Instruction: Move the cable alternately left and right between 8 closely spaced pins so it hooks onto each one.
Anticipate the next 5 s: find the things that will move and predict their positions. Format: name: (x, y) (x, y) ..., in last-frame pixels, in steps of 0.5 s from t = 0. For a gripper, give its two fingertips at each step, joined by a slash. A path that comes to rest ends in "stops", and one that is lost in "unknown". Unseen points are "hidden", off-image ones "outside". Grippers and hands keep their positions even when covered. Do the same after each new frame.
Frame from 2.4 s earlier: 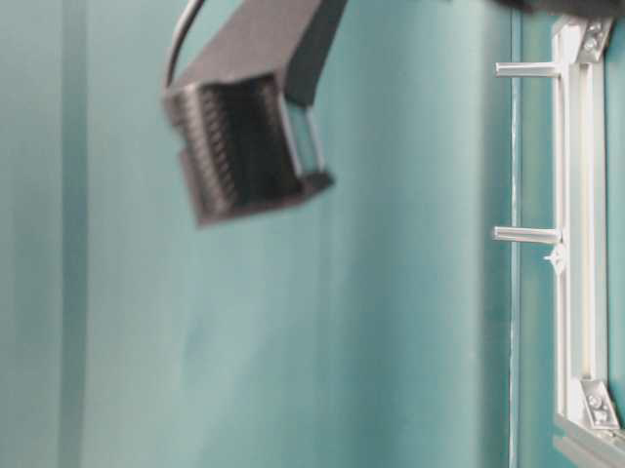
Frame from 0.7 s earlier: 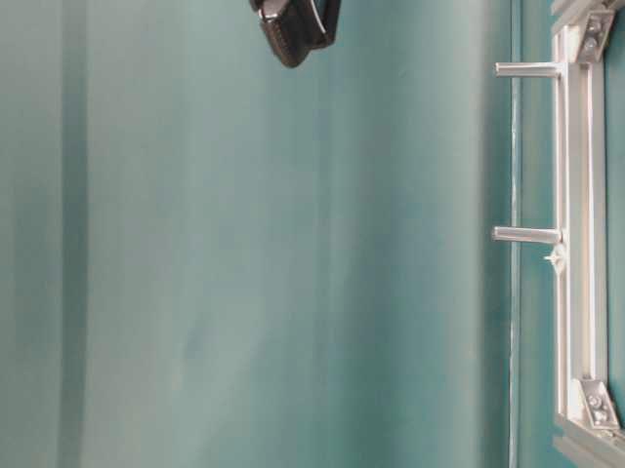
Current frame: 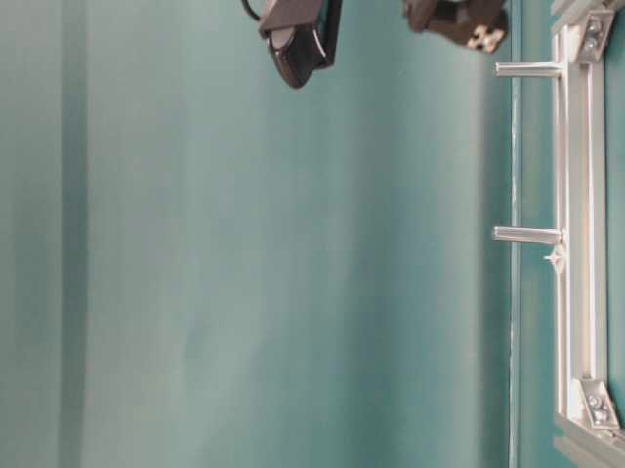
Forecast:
robot's right gripper: outside outside (623, 95)/outside (612, 144)/(615, 116) outside outside outside outside outside outside outside

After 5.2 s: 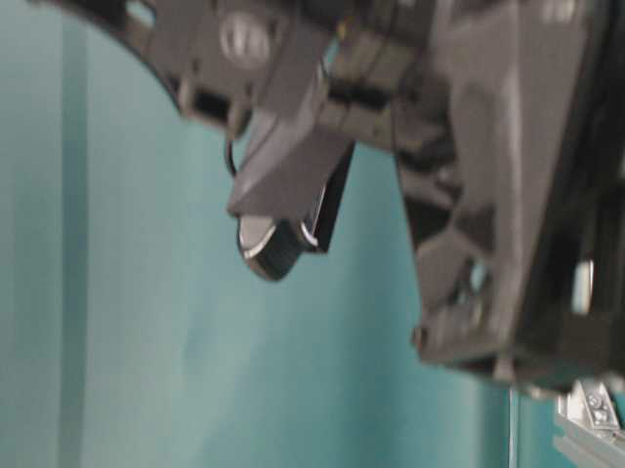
robot's right gripper: outside outside outside outside outside outside outside outside (611, 414)/(618, 382) outside/(617, 445) outside

